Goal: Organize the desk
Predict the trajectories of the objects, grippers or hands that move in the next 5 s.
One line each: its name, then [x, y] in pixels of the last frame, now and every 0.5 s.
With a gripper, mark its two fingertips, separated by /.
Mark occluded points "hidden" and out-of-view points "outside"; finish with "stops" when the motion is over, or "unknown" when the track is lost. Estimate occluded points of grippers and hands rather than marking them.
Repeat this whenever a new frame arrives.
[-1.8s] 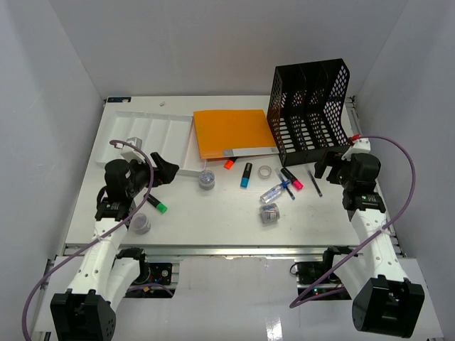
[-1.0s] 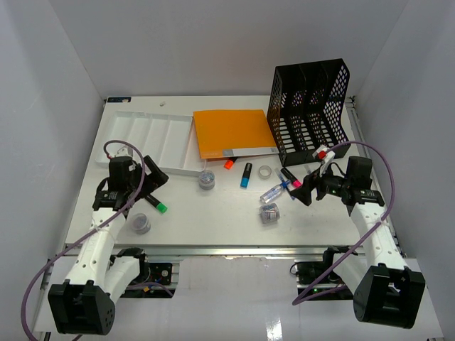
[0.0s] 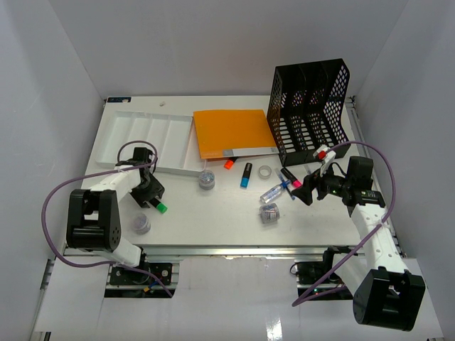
green highlighter: [156, 203] [154, 200] hidden hidden hidden [118, 139] stops
robot's left gripper: [148, 205]/[159, 197] [147, 198]/[153, 194] [127, 131]/[134, 129] [109, 125]/[116, 125] [110, 128]/[119, 128] [113, 129]/[135, 126] [150, 150]/[166, 147] [149, 159]/[167, 159] [152, 160]/[168, 161] [153, 159]/[169, 160] [169, 166]/[181, 168]
robot's right gripper: [292, 191]/[306, 178] [292, 191]/[306, 178] [292, 191]/[306, 178] [291, 193]/[304, 180] [290, 194]/[303, 181] [290, 194]/[303, 181] [262, 192]/[273, 176] [242, 183]/[260, 176] [237, 177]/[254, 173] [240, 175]/[256, 171] [244, 174]/[254, 171]

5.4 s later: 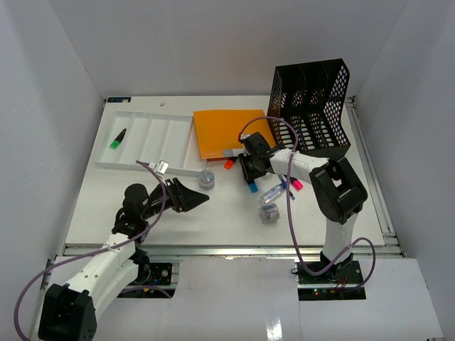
blue highlighter: [250, 180] [250, 174] [251, 171] [253, 167] [253, 167] hidden hidden hidden hidden hidden [110, 142]
robot's left gripper: [201, 196]/[209, 197] [230, 198]/[241, 197] [247, 177]/[258, 176] [252, 173]/[260, 172] [256, 173]/[259, 173] [202, 157]/[207, 156] [121, 140]/[125, 139] [109, 137]/[114, 136] [109, 139]/[126, 133] [171, 147]/[186, 145] [180, 166]/[192, 171]
robot's right gripper: [245, 179]/[251, 177] [245, 168]/[250, 166] [245, 168]/[250, 167] [247, 164]/[252, 164] [247, 164]/[256, 163] [270, 171]/[278, 158] [287, 174]/[295, 157] [287, 175]/[294, 157] [288, 175]/[297, 159] [286, 187]/[301, 174] [294, 191]/[304, 179]

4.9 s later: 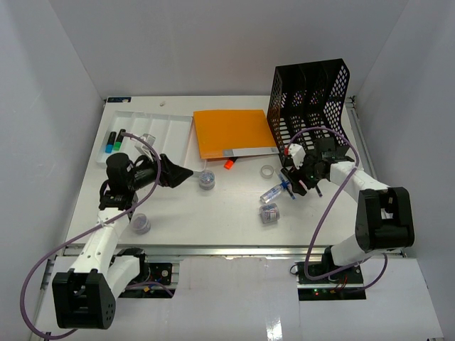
pink highlighter: [291, 178] [291, 178] [293, 177] [295, 172] [286, 171] [284, 175] [243, 160] [193, 141] hidden hidden [115, 146]
robot's left gripper: [180, 166]/[192, 171] [186, 169]/[195, 176] [202, 181]/[207, 185] [235, 182]/[244, 180] [269, 175]/[278, 169] [279, 171]/[283, 168] [277, 173]/[279, 172] [203, 140]/[205, 139] [111, 138]/[114, 136] [105, 134]/[108, 133] [106, 137]/[126, 130]
robot's right gripper: [293, 191]/[303, 179] [293, 188]/[302, 177] [293, 183]/[297, 178] [303, 173]/[307, 168] [283, 178]/[286, 172] [278, 180]/[282, 174] [275, 186]/[286, 170] [277, 187]/[289, 167] [280, 186]/[292, 166] stops

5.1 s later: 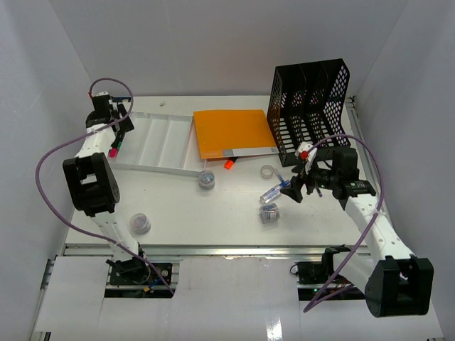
orange highlighter: [232, 159] [232, 159] [232, 159] hidden hidden hidden hidden hidden hidden [224, 159] [178, 135]
robot's left gripper: [109, 134]/[128, 127] [159, 166]/[171, 160] [204, 167]/[215, 173] [236, 159]/[248, 166] [226, 164]/[241, 172] [225, 157]/[241, 166] [226, 153]/[241, 163] [231, 156]/[243, 164] [236, 163]/[241, 166] [234, 174]/[240, 177] [162, 138]/[168, 137]
robot's right gripper: [280, 189]/[291, 171] [258, 183]/[268, 166] [255, 182]/[260, 166] [287, 191]/[296, 173] stops

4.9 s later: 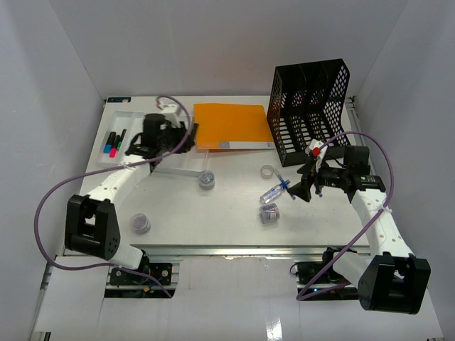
orange highlighter: [193, 136] [122, 130] [114, 140] [112, 141] [112, 141] [112, 141] [112, 141] [112, 141] [112, 141] hidden hidden
robot's left gripper: [189, 143]/[195, 143] [118, 133]/[124, 130] [110, 142]/[116, 140] [107, 139]/[123, 134] [179, 144]/[195, 143] [198, 179]/[218, 179] [200, 178]/[221, 178] [201, 179]/[216, 179] [195, 163]/[211, 163] [138, 132]/[152, 126] [128, 120]/[141, 114]

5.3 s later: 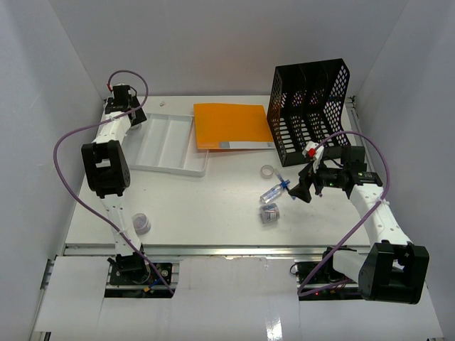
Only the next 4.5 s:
clear jar of paper clips: [269, 213] [269, 213] [269, 213] [269, 213] [269, 215] [265, 211] [259, 206] [213, 184] [166, 162] [136, 143]
robot's left gripper: [126, 125]/[140, 119] [129, 123]/[147, 115] [161, 148]/[175, 143] [170, 180]/[181, 177] [194, 203]/[201, 198] [229, 212]/[241, 208] [261, 206]/[273, 204] [261, 205]/[272, 204] [186, 166]/[198, 161] [127, 152]/[140, 143]
robot's right gripper: [288, 191]/[298, 174] [288, 194]/[297, 176] [282, 232]/[275, 208] [275, 225]/[267, 202] [273, 224]/[268, 208] [267, 223]/[264, 206] [264, 218]/[262, 201] [266, 216]/[264, 192] [271, 206]/[273, 182] [274, 207]/[276, 184]

